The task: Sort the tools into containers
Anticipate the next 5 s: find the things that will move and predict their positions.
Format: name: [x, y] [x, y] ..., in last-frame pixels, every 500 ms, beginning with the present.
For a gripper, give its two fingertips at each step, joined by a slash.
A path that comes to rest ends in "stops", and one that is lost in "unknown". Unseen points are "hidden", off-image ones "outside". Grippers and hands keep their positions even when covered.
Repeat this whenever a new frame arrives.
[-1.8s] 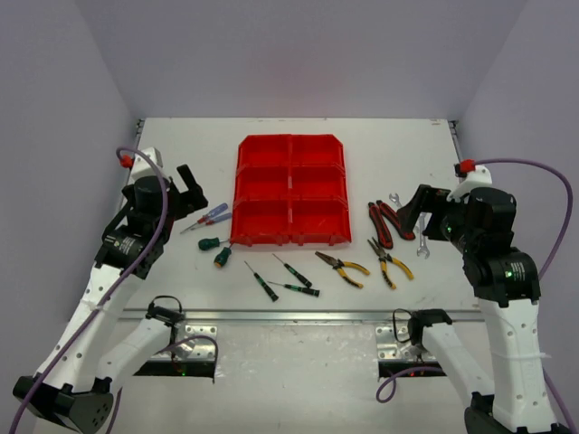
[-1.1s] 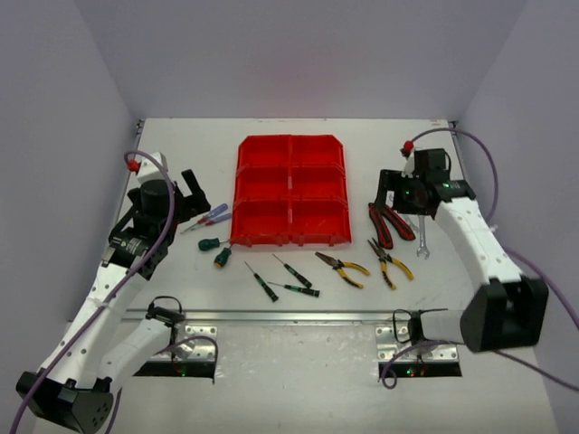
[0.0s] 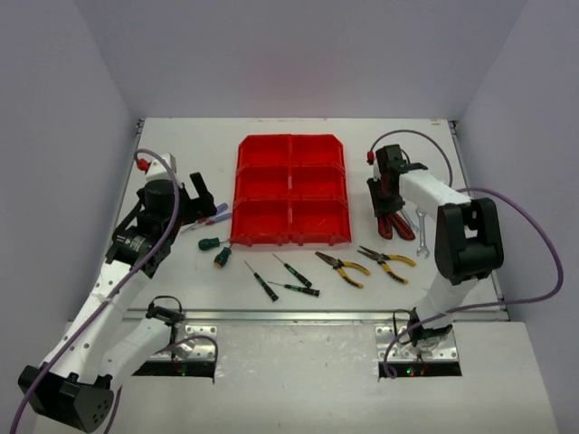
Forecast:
red and black utility knife: [382, 216] [332, 206] [324, 215] [326, 225] stops
red and black utility knife: [395, 220] [395, 220] [395, 220] [395, 220] [395, 220] [395, 220] [395, 220] [394, 220] [387, 221] [351, 208] [329, 203]
robot's right gripper: [378, 214]/[385, 213] [319, 197]/[322, 190] [317, 216]/[318, 209] [322, 207]/[333, 178] [386, 193]/[410, 184] [391, 220]/[405, 215] [387, 222]/[399, 218] [382, 207]/[399, 200] [384, 220]/[385, 219] [342, 182]/[346, 176] [320, 203]/[321, 196]

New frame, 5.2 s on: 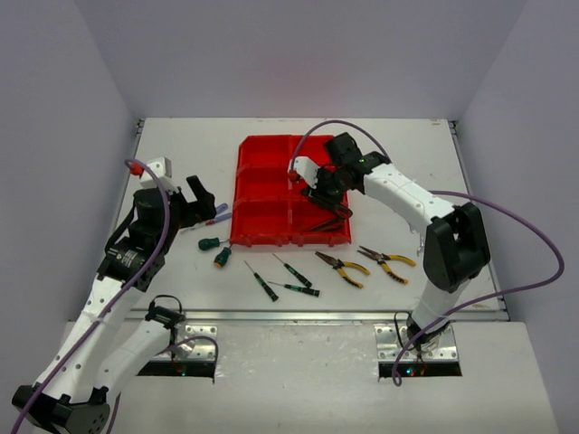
red and black utility knife: [327, 203] [324, 222] stops
small silver wrench: [404, 212] [404, 212] [404, 212] [404, 213] [404, 214] [392, 216] [384, 196] [338, 151] [314, 170] [314, 193] [314, 193]
robot's right gripper: [319, 205]/[321, 198] [312, 212]/[319, 185] [392, 181]/[422, 176] [397, 212]/[418, 209] [395, 213]/[402, 211] [390, 213]/[391, 213] [383, 194]/[383, 194] [333, 150]/[333, 149] [312, 169]/[312, 168] [322, 178]/[340, 158] [404, 213]/[433, 216]

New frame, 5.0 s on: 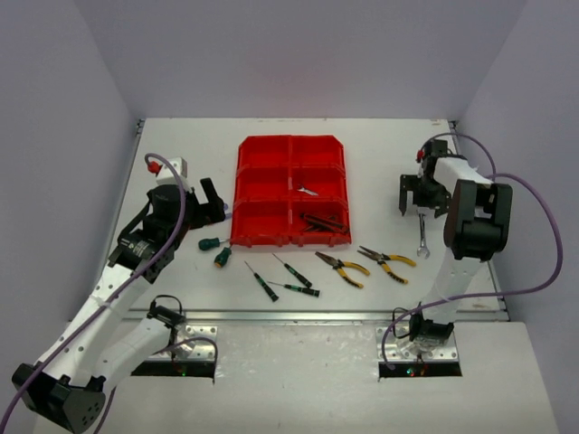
large silver wrench: [422, 232] [422, 232] [411, 232] [399, 196] [333, 146] [311, 160] [311, 169] [310, 180] stops
robot's right gripper: [404, 213]/[433, 216] [403, 229]/[426, 233] [412, 234]/[412, 234] [399, 201]/[399, 201] [336, 150]/[336, 150] [313, 165]/[315, 163] [313, 171]/[329, 150] [310, 205]/[330, 190] [290, 261]/[302, 246] [292, 283]/[299, 274] [295, 273]/[296, 271]

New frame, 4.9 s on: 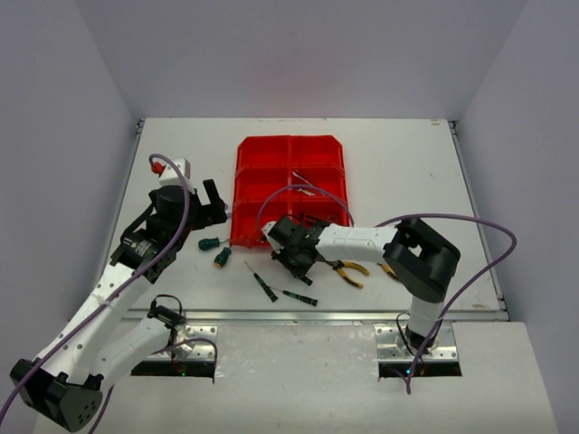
black and green precision screwdriver: [295, 271] [305, 254] [320, 208] [316, 169] hidden [316, 165] stops
black and green precision screwdriver: [296, 296] [297, 294] [297, 294] [297, 294] [297, 294] [297, 294] [298, 291] [308, 275] [320, 199] [317, 143] [310, 160]
robot's left gripper: [188, 207]/[222, 203] [188, 207]/[222, 203] [188, 207]/[222, 203] [188, 207]/[222, 203] [186, 207]/[219, 202] [176, 207]/[210, 200] stops
robot's right gripper: [295, 275]/[296, 273] [306, 261]/[307, 259] [324, 145]/[325, 144] [315, 145]/[321, 136] [304, 157]/[324, 132] [305, 302]/[314, 284] [298, 298]/[302, 290] [309, 290]/[309, 289] [320, 170]/[321, 169] [322, 144]/[323, 143] [312, 143]/[332, 121]

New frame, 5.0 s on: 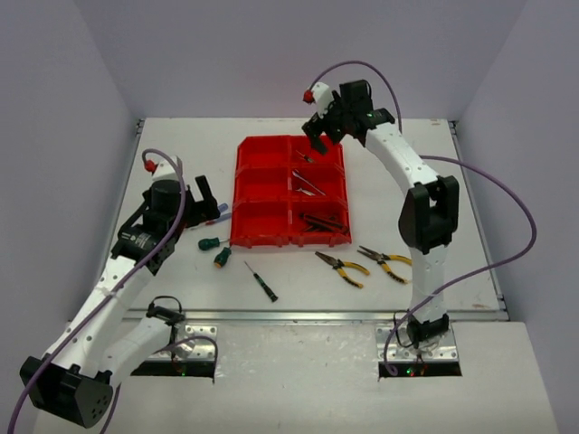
black and green precision screwdriver: [263, 284] [263, 284] [260, 286] [274, 253] [311, 170] [320, 142] [316, 153] [314, 159] stops
robot's left gripper: [181, 209]/[214, 202] [151, 210]/[184, 196] [150, 210]/[183, 195] [151, 210]/[184, 195] [154, 208]/[187, 194] [161, 205]/[194, 194] [173, 208]/[205, 194] [190, 211]/[213, 191] [210, 216]/[219, 192] [215, 221]/[220, 199] [214, 220]/[218, 198]
robot's right gripper: [312, 145]/[330, 123] [272, 266]/[293, 243] [255, 298]/[270, 283] [275, 292]/[275, 292] [320, 162]/[320, 162] [318, 146]/[320, 143] [309, 145]/[329, 123] [316, 192]/[337, 180] [317, 212]/[335, 203] [322, 220]/[339, 208] [321, 221]/[339, 209]

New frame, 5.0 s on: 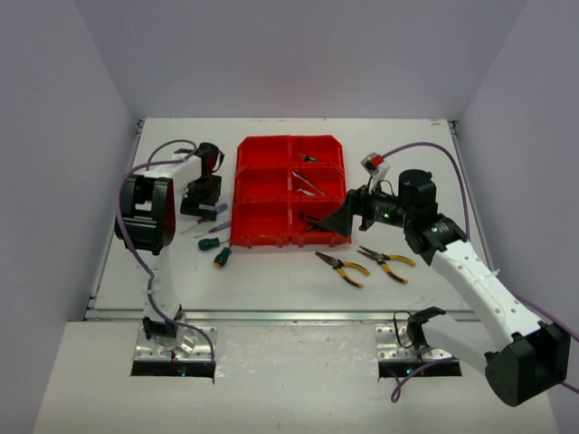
blue-handled screwdriver: [208, 216] [203, 206] [189, 169] [231, 139] hidden [265, 164] stops
robot's left gripper: [214, 220]/[218, 199] [213, 208]/[213, 207] [185, 178]/[186, 176] [248, 133]/[250, 130] [263, 155]/[268, 147] [257, 147]/[275, 124] [192, 235]/[204, 207] [213, 229]/[220, 211] [217, 229]/[223, 213] [220, 236]/[225, 222] [219, 236]/[222, 227]
robot's right gripper: [321, 221]/[339, 209] [322, 222]/[339, 210] [322, 222]/[340, 209] [325, 220]/[345, 208] [326, 220]/[347, 208] [339, 210]/[365, 200] [346, 207]/[374, 201] [345, 211]/[373, 206] stops

